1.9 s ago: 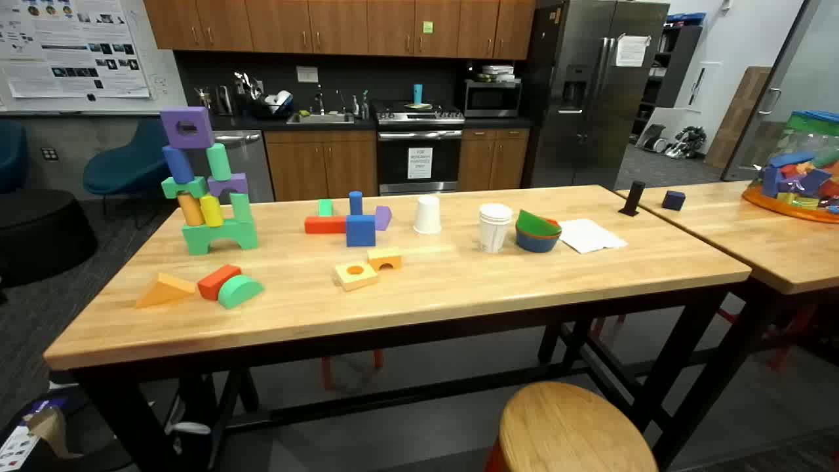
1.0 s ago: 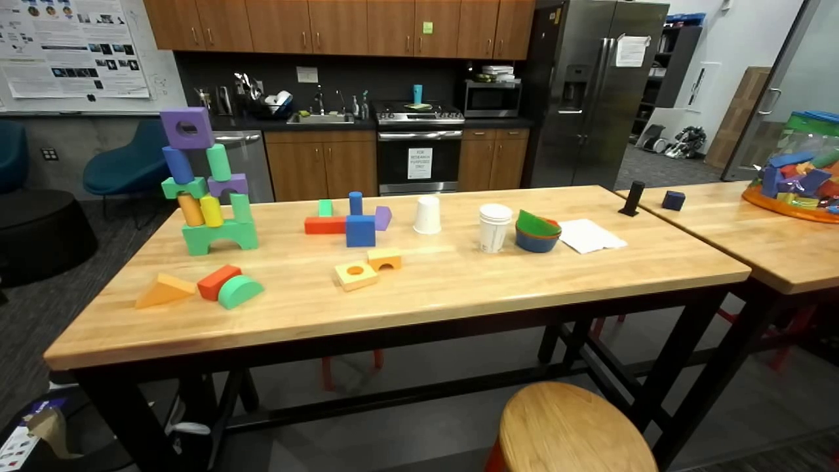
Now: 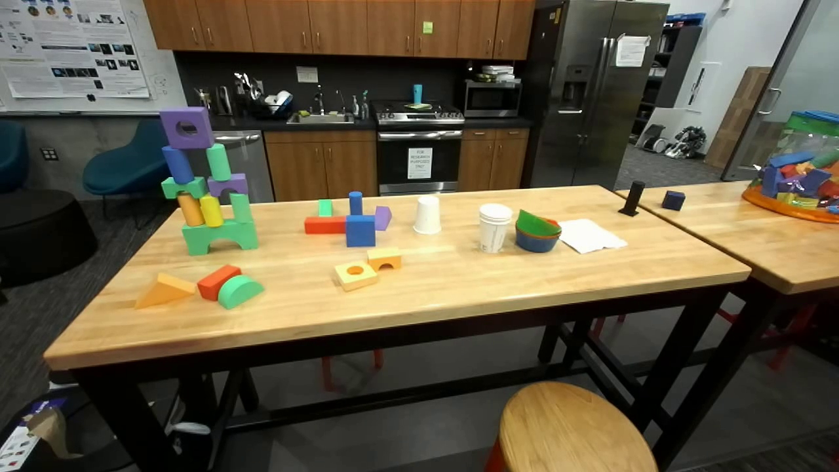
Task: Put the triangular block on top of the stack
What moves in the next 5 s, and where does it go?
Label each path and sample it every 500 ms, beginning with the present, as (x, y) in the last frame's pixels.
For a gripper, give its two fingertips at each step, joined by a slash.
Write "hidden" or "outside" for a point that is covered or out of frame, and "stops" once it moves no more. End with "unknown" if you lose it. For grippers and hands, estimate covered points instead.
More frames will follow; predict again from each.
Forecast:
gripper: outside outside outside outside (7, 302)/outside (45, 289)/(10, 286) (58, 276)/(36, 267) (49, 285)/(33, 271) (50, 293)/(60, 266) (61, 292)/(81, 261) (86, 287)/(103, 258)

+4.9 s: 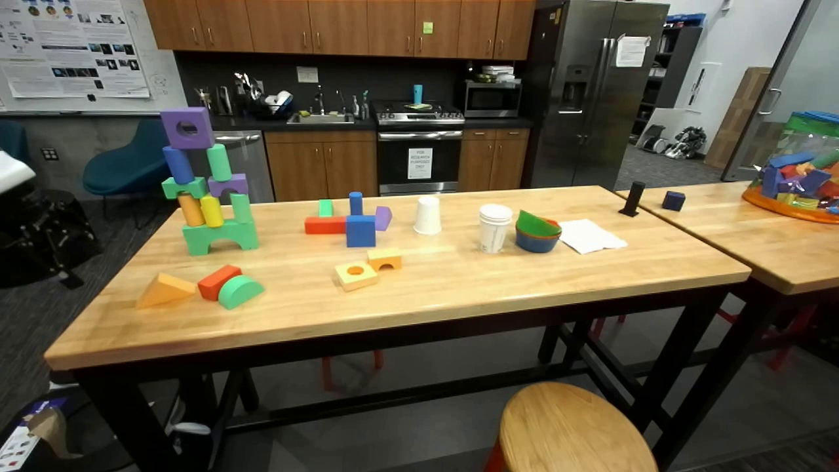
gripper: (82, 286)/(100, 257) (100, 288)/(115, 262) (101, 286)/(116, 260) (101, 286)/(116, 260) (102, 288)/(117, 262) (126, 296)/(137, 269) (138, 291)/(142, 264) (149, 294)/(147, 270) (160, 290)/(154, 269) (149, 286)/(148, 267) (149, 286)/(149, 266)

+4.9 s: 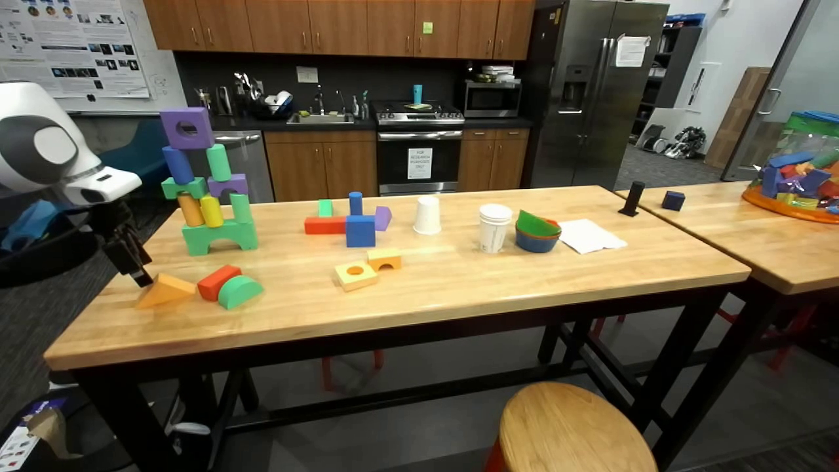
orange triangular block: (166, 291) (166, 291) (166, 291) (165, 291) (164, 292) (161, 274) (150, 182) (140, 115) (136, 111) (128, 117) (117, 119)
gripper: (149, 285)/(148, 265) (157, 292)/(158, 272) (156, 306)/(161, 283) (160, 303)/(163, 287) (160, 300)/(162, 289) (155, 291)/(156, 282) (149, 188)/(148, 182) (136, 111)/(134, 106) (137, 113)/(136, 108) (122, 132)/(121, 124) (117, 125)/(117, 116)

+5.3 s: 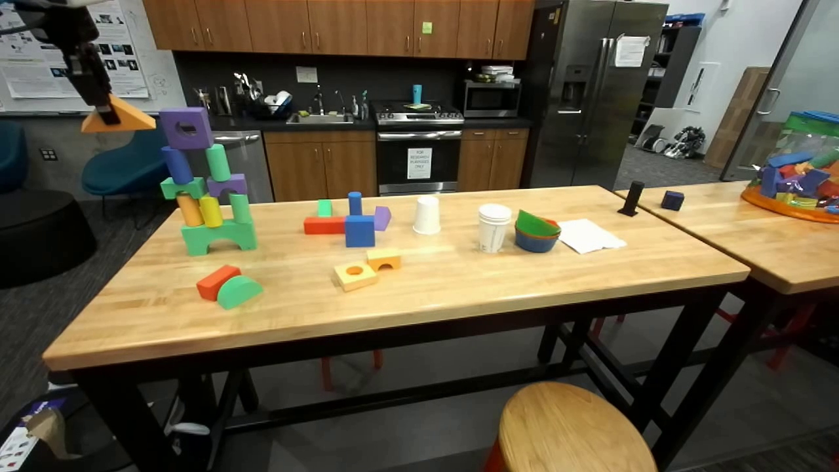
orange triangular block: (117, 117) (124, 109) (123, 99) (121, 89) (126, 84) (136, 85) (147, 85) (148, 84) (155, 80) (158, 83) (160, 87)
gripper: (116, 125)/(117, 116) (122, 119)/(122, 109) (116, 91)/(115, 83) (121, 90)/(120, 86) (121, 89)/(120, 85) (133, 91)/(131, 87) (147, 88)/(145, 85) (148, 88)/(146, 86) (154, 83)/(153, 80) (155, 85)/(155, 82) (154, 91)/(161, 87)

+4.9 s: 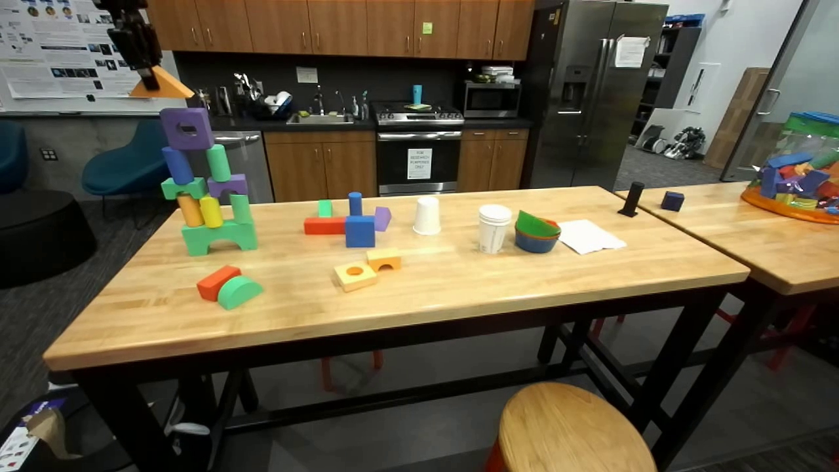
orange triangular block: (160, 87) (160, 87) (163, 90) (166, 92) stops
gripper: (155, 91)/(162, 87) (154, 92)/(161, 88) (156, 96)/(163, 92) (160, 97)/(167, 93) (166, 98)/(173, 94) stops

